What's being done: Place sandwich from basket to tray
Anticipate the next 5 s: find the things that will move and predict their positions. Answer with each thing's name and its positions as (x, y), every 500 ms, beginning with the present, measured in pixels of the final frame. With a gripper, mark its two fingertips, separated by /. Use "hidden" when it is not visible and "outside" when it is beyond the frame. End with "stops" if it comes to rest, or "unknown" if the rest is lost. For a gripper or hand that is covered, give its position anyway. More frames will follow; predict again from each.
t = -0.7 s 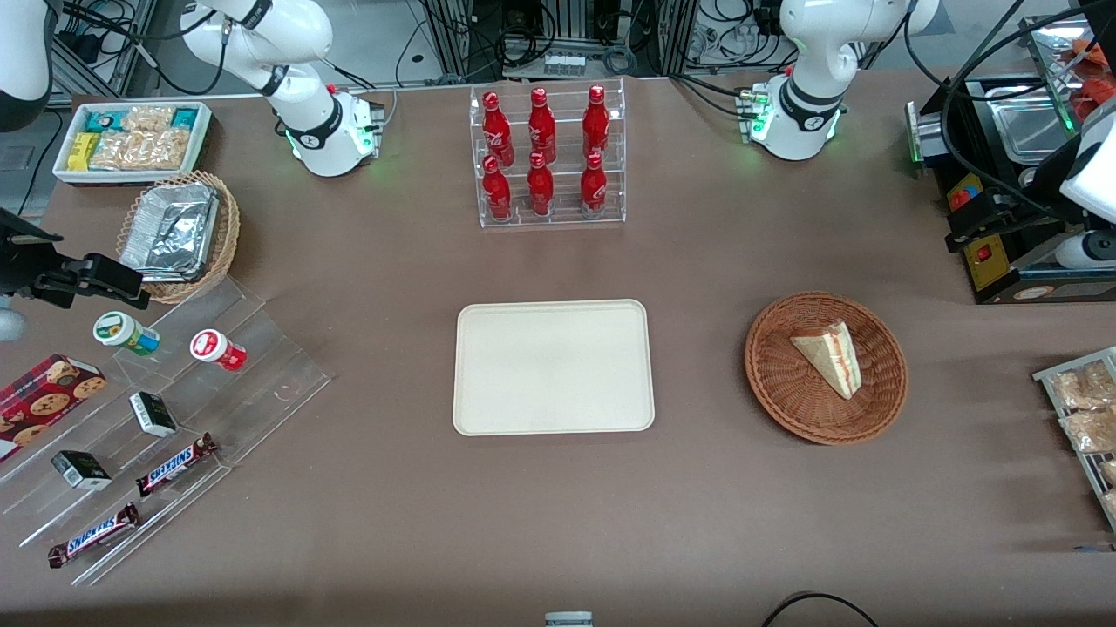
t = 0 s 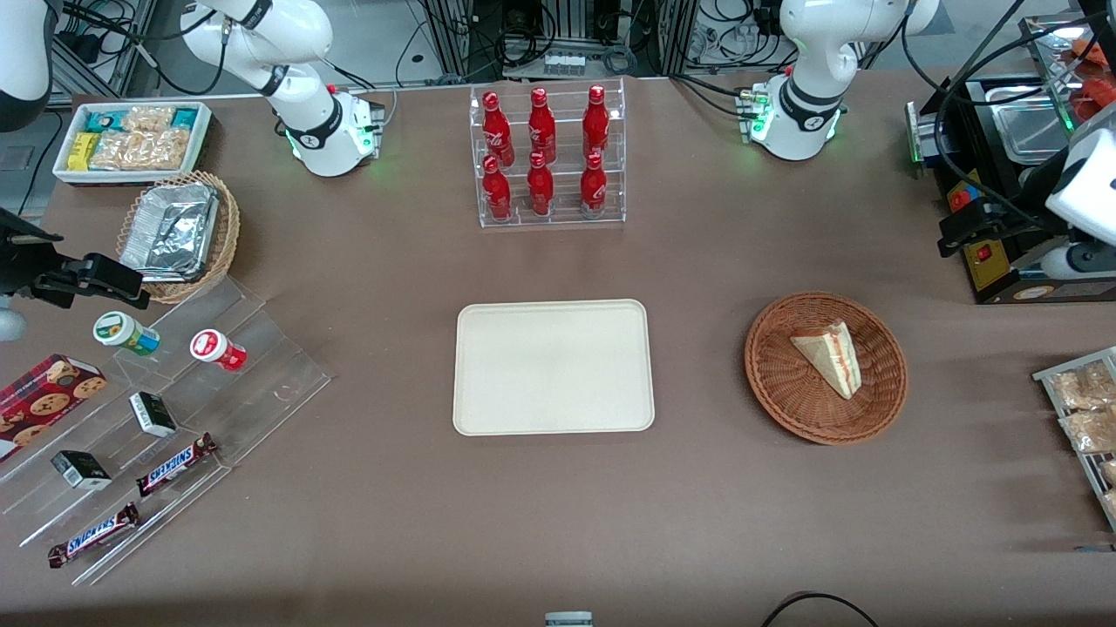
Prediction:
triangular sandwich: (832, 355) (832, 355) (832, 355) (832, 355) (832, 355) (832, 355) (832, 355) (832, 355) (832, 355) (815, 357) (775, 361)
gripper: (942, 251)/(1016, 245) (924, 284)/(991, 275) (903, 320)/(961, 301) (879, 333)/(930, 312) (857, 340)/(901, 317) (838, 340)/(878, 315) (826, 352)/(863, 325) (820, 359)/(854, 332) (821, 352)/(836, 339) (836, 343)/(843, 337) (831, 339)/(839, 336)

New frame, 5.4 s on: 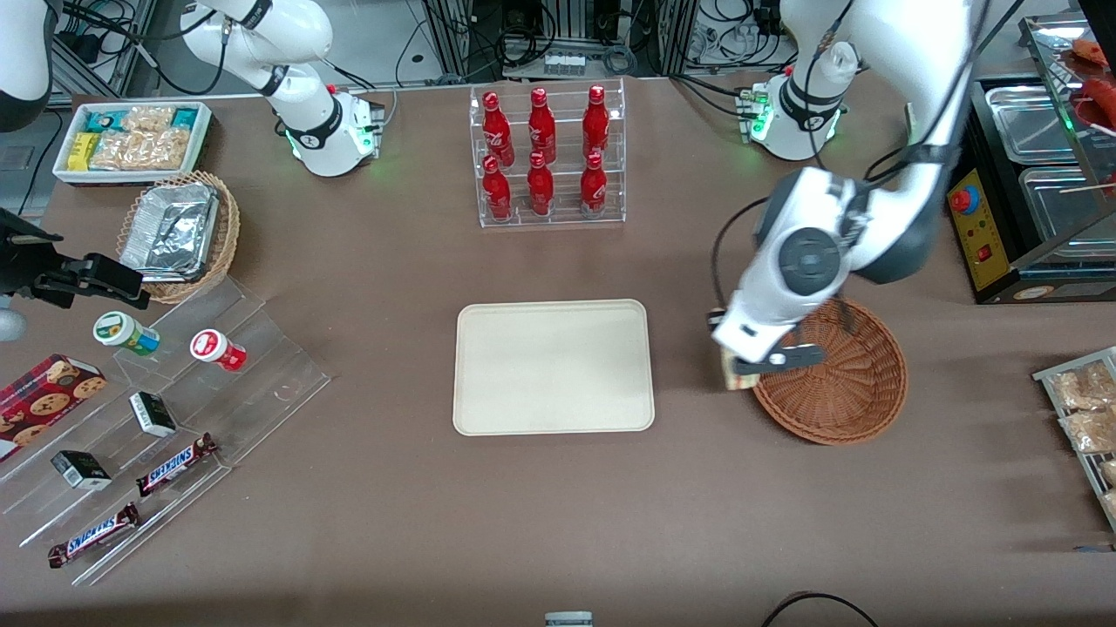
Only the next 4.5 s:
triangular sandwich: (741, 364) (654, 369) (619, 376) (606, 379) (596, 378) stops
gripper: (738, 328)/(747, 327) (650, 338)/(658, 339) (623, 353)/(631, 352) (606, 361)/(614, 361) (594, 358)/(602, 358) (581, 364)/(607, 362) (568, 369)/(615, 365) (601, 392)/(653, 383) (706, 413)/(763, 399) (817, 401)/(877, 379)

